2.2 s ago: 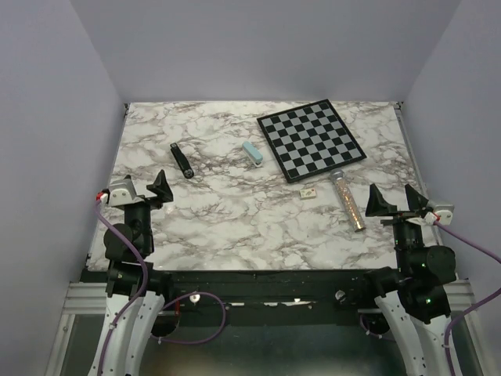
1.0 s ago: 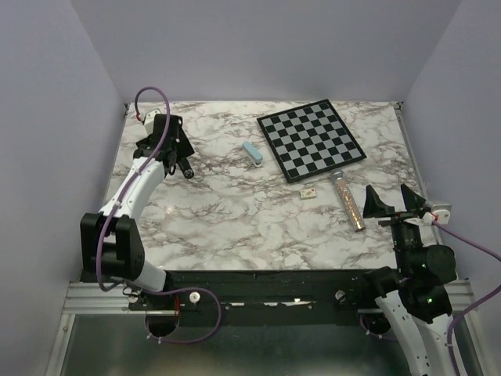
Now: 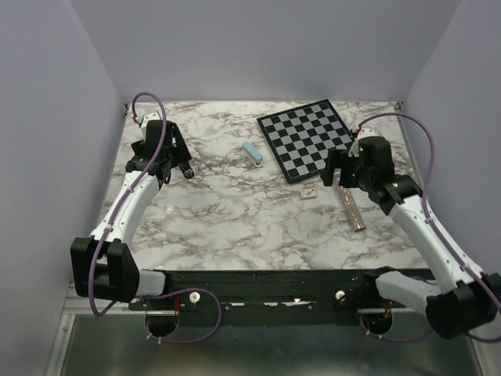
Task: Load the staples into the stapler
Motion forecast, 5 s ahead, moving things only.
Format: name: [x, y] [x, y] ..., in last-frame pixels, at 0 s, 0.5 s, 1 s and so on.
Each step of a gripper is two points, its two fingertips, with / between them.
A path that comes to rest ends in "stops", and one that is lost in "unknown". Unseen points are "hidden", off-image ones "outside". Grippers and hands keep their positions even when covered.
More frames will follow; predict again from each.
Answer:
cream staple box sleeve: [308, 193] [308, 193] hidden hidden hidden [273, 216] [273, 216] [273, 217] [272, 217] [269, 219] [268, 219]
robot's left gripper: [156, 163]/[181, 153] [156, 162]/[182, 153] [158, 163]/[184, 155] [166, 161]/[192, 154] [187, 157]/[212, 155] [209, 166]/[235, 167] [229, 213]/[253, 210] [232, 219]/[254, 212] [236, 218]/[257, 211] [240, 220]/[259, 213] [247, 220]/[262, 215]
robot's right gripper: [322, 175]/[349, 174] [301, 189]/[325, 189] [296, 196]/[319, 193] [290, 201]/[305, 197] [262, 223]/[282, 213] [271, 215]/[291, 208] [270, 215]/[283, 213] [268, 213]/[279, 211] [270, 215]/[279, 213] [273, 217]/[278, 217] [276, 215]/[276, 215]

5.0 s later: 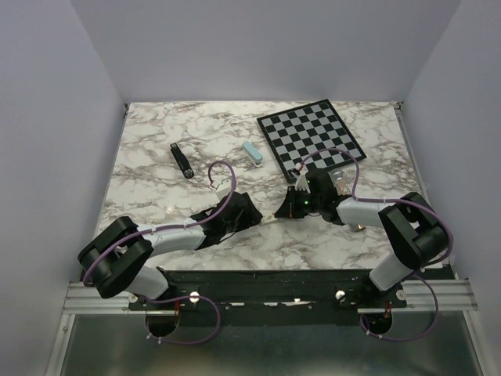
robot's left gripper: [247, 220]/[262, 215] [253, 219]/[261, 216] [254, 220]/[259, 219] stops

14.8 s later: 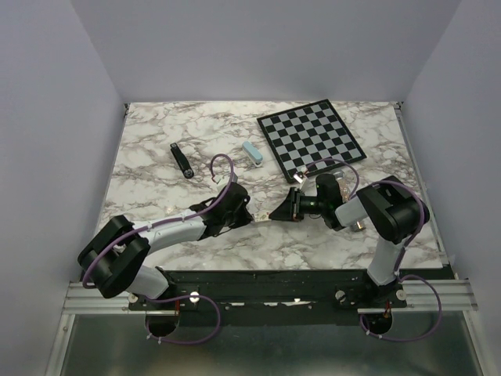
cream staple box sleeve: [261, 217] [263, 217] [264, 218] [265, 217] [266, 217] [268, 219] [268, 219] [269, 219] [269, 219] [271, 218] [279, 215]
robot's right gripper: [270, 216]/[272, 217] [268, 215]/[271, 217] [269, 216]/[270, 217] [269, 216]/[270, 217] [270, 216]/[271, 216] [273, 215]/[274, 216] [275, 215]/[278, 217] [276, 213]/[279, 214] [275, 216]/[277, 217] [276, 216]/[276, 216] [285, 213]/[285, 213]

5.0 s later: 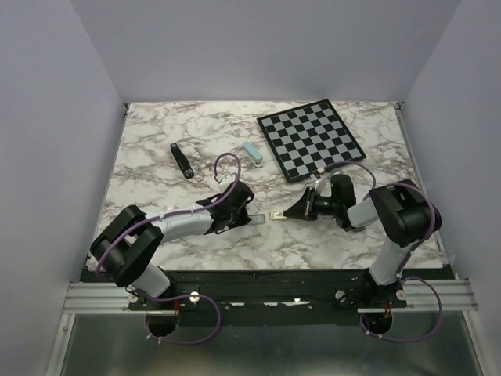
black stapler: [182, 160] [182, 160] [182, 160] [182, 160] [182, 163] [183, 178] [205, 190] [226, 197] [237, 189] stops
robot's left gripper: [248, 219]/[248, 219] [252, 216]/[257, 214] [216, 200]/[239, 191] [168, 172]/[190, 158] [175, 166]/[191, 156] [182, 180]/[188, 177] [214, 203]/[224, 199] [230, 196]/[251, 187] [245, 172]/[269, 172] [244, 172]/[253, 194] [246, 177]/[249, 192]
robot's right gripper: [285, 213]/[285, 213] [290, 209]/[294, 211] [297, 200]/[313, 203] [327, 179]/[350, 181] [350, 182]/[375, 185] [346, 188]/[372, 190] [345, 190]/[370, 190] [343, 190]/[368, 190] [337, 191]/[363, 190] [333, 192]/[358, 188] [331, 194]/[355, 188]

